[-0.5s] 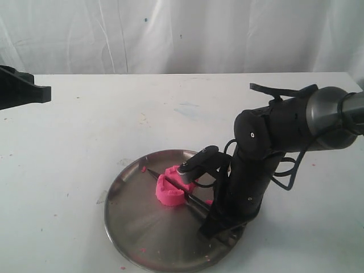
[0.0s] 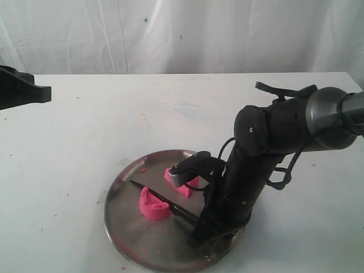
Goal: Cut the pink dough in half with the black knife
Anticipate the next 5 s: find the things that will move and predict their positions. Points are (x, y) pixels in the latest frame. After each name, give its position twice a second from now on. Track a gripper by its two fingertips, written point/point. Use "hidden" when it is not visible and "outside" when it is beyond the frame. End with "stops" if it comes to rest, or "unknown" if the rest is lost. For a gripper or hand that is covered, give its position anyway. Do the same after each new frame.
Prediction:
black knife: (178, 209) (187, 200) (197, 192) (203, 185) (209, 178) (212, 176) (210, 180) (209, 184) stops
robot's left gripper: (30, 81)/(32, 81) (30, 81)/(33, 81) (33, 82)/(35, 82) (33, 82)/(36, 82) (33, 82)/(36, 82) (36, 83)/(39, 83) (36, 83)/(39, 83) (18, 88)/(21, 88) outside outside outside
robot's right gripper: (206, 249)/(213, 242) (221, 235)/(228, 228) (223, 230)/(231, 224) (218, 206)/(226, 200) (231, 182)/(240, 178) (221, 215)/(229, 211) (217, 213)/(228, 208) (236, 177)/(246, 172) (297, 118)/(297, 118) outside outside

